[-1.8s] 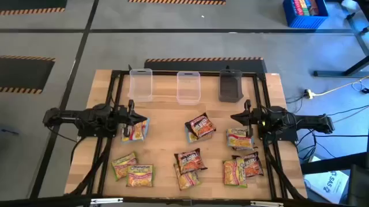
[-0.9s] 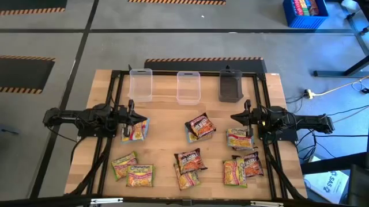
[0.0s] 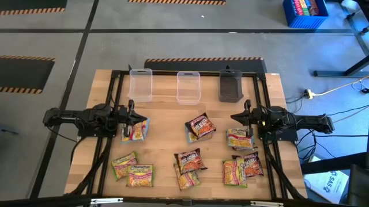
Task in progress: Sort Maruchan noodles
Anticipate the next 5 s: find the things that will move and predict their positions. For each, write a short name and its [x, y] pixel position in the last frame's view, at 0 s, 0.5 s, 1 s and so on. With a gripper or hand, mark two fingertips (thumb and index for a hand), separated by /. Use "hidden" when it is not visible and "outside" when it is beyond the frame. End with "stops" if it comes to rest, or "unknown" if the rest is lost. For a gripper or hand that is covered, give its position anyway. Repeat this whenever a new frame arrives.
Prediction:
robot's left gripper: [147, 119]/[147, 119] [141, 107]/[141, 107] [148, 101]/[148, 101] [173, 103]/[173, 103] [189, 102]/[190, 103] [194, 113]/[196, 117] [194, 114]/[196, 117] [193, 118]/[196, 121] [194, 121]/[196, 124] [197, 122]/[197, 122] [199, 115]/[199, 115]
robot's right gripper: [231, 117]/[231, 117] [231, 117]/[231, 117] [231, 117]/[231, 117] [230, 113]/[230, 113] [230, 110]/[230, 110] [228, 117]/[229, 111] [225, 121]/[226, 114] stops

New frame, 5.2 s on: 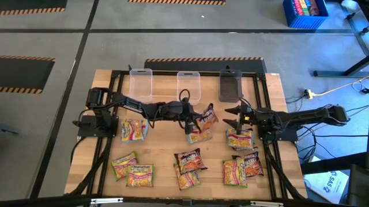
black and orange hot noodle packet: [206, 118] [209, 120] [211, 120] [210, 119] [209, 118] [208, 117] [205, 117] [205, 114] [204, 113] [203, 112] [200, 92]
robot's left gripper: [202, 116]/[202, 116] [204, 118]/[204, 118] [206, 118]/[206, 118] [206, 117]/[206, 118] [203, 111]/[204, 118] [205, 108]/[206, 115] [204, 112]/[204, 120] [202, 111]/[202, 119] [202, 113]/[202, 118] [201, 112]/[201, 114] [195, 91]/[196, 93]
robot's right gripper: [223, 120]/[225, 111] [220, 123]/[221, 114] [217, 125]/[217, 116] [211, 127]/[211, 121] [211, 122]/[211, 118] [209, 121]/[209, 117] [207, 119]/[207, 115] [206, 118]/[206, 113] [206, 118]/[206, 114] [207, 119]/[208, 109] [214, 119]/[215, 109]

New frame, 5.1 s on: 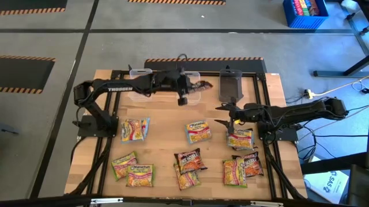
black and orange hot noodle packet: [199, 87] [190, 70] [190, 73] [193, 75] [194, 76] [192, 75] [190, 74] stops
human hand: outside [161, 204]/[164, 194] [163, 202]/[161, 191] [165, 198]/[164, 186] [166, 196]/[164, 184] [167, 192]/[166, 179] [168, 189]/[168, 174] [168, 188]/[166, 174] [168, 190]/[165, 177] outside outside
robot's left gripper: [195, 85]/[195, 87] [189, 71]/[189, 72] [188, 73]/[188, 75] [191, 75]/[191, 77] [193, 75]/[193, 77] [188, 77]/[188, 78] [189, 72]/[189, 76] [188, 69]/[188, 73] [189, 68]/[190, 73] [188, 99]/[189, 104] [181, 135]/[181, 140]
robot's right gripper: [214, 119]/[216, 109] [215, 117]/[217, 107] [215, 117]/[217, 107] [215, 117]/[217, 107] [215, 117]/[217, 108] [215, 118]/[217, 108] [215, 120]/[216, 110] [215, 120]/[216, 110] [215, 120]/[216, 110] [215, 122]/[216, 112] [212, 138]/[211, 129]

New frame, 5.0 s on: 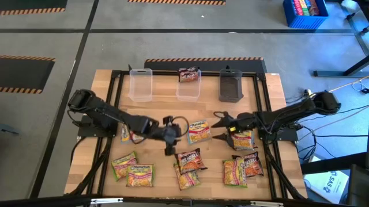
robot's left gripper: [181, 135]/[181, 140] [174, 154]/[174, 160] [172, 164]/[173, 170] [179, 166]/[180, 171] [180, 165]/[180, 171] [180, 165]/[181, 170] stops
robot's right gripper: [212, 138]/[211, 129] [206, 157]/[205, 148] [205, 161]/[205, 153] [210, 162]/[211, 155] [205, 161]/[208, 156] [199, 162]/[202, 156] stops

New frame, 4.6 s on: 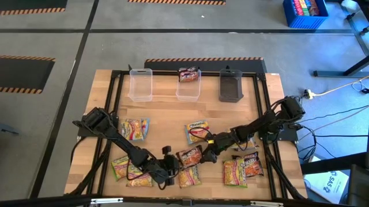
black and orange hot noodle packet: [190, 157] [191, 157] [191, 156] [189, 155] [188, 152] [186, 150] [184, 147] [181, 147] [179, 147] [179, 142] [183, 114]
robot's left gripper: [182, 162]/[182, 168] [182, 162]/[182, 168] [183, 160]/[183, 166] [180, 162]/[181, 167] [175, 154]/[176, 160] [175, 149]/[176, 155] [178, 135]/[179, 141] [180, 136]/[181, 143] [178, 142]/[178, 150] [178, 144]/[177, 148] [182, 113]/[183, 118]
robot's right gripper: [199, 160]/[201, 155] [198, 160]/[201, 154] [197, 159]/[199, 155] [197, 155]/[197, 153] [196, 153]/[196, 152] [195, 151]/[195, 150] [192, 146]/[192, 145] [189, 146]/[189, 145] [186, 145]/[186, 144] [186, 148]/[185, 141] [205, 135]/[205, 127]

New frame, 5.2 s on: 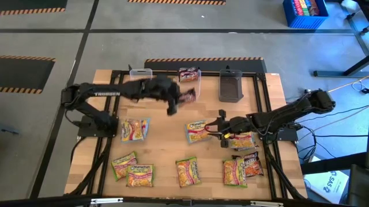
black and orange hot noodle packet: [186, 97] [189, 74] [188, 77] stops
blue and yellow Maruchan packet: [242, 140] [242, 140] [242, 140] [242, 140] [242, 140] [242, 140] [242, 140] [242, 140] [242, 140] [240, 139] [238, 124]
human hand: outside outside [160, 200]/[157, 187] [163, 195]/[160, 183] [166, 192]/[164, 179] [173, 197]/[170, 189] outside outside outside outside outside
robot's left gripper: [184, 95]/[184, 100] [189, 70]/[190, 74] [188, 77]/[188, 80] [188, 77]/[189, 82] [186, 73]/[187, 79] [191, 72]/[192, 79] [189, 87]/[190, 94] [179, 119]/[180, 127] [177, 140]/[177, 148] [177, 131]/[179, 138] [177, 130]/[179, 137]
robot's right gripper: [207, 134]/[207, 127] [209, 131]/[210, 124] [210, 128]/[212, 122] [210, 128]/[211, 122] [210, 128]/[211, 122] [209, 129]/[210, 123] [209, 132]/[210, 126] [209, 137]/[208, 130] [217, 152]/[215, 146] [238, 157]/[238, 153] [243, 132]/[243, 131]

